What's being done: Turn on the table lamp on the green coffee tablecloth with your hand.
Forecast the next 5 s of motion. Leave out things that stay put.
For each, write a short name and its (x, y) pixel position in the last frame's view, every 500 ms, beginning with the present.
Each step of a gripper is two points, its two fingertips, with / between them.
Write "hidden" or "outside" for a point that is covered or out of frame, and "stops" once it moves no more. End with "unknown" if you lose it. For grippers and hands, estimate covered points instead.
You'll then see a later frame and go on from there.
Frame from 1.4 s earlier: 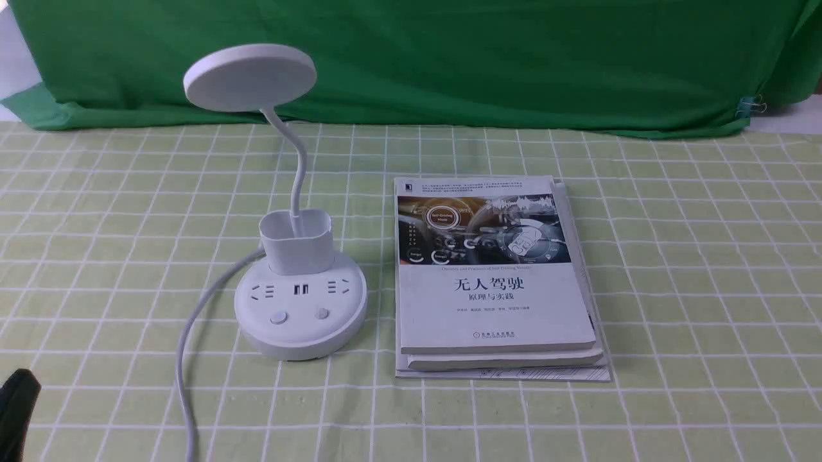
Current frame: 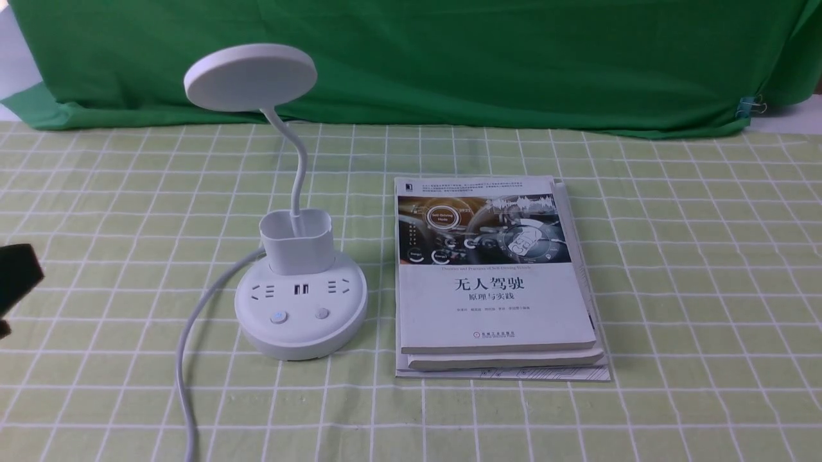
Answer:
black robot gripper: (36, 262)/(8, 330) (166, 275)/(146, 324) (297, 288)/(284, 318) (376, 298)/(368, 316) (379, 303)/(371, 320) (377, 295)/(369, 313) (350, 340)/(340, 361) (231, 338)/(218, 417) (109, 339)/(127, 354) (118, 353)/(135, 367) outside

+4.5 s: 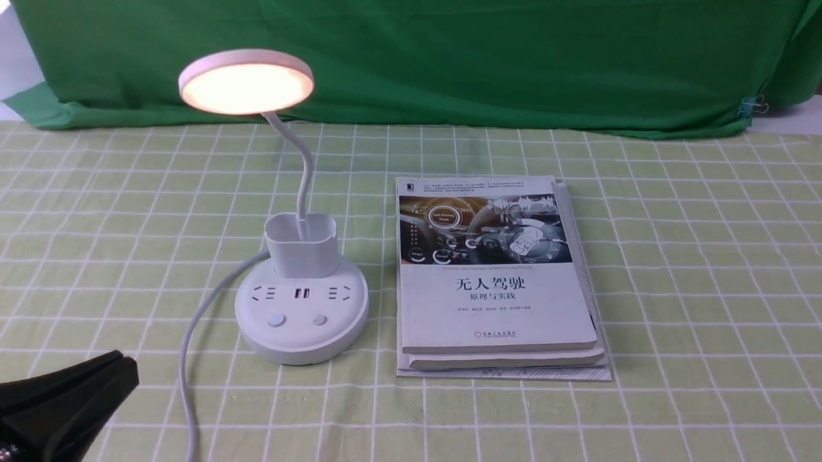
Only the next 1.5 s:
black robot gripper: (118, 353)/(135, 367) outside outside (8, 399)/(19, 413)

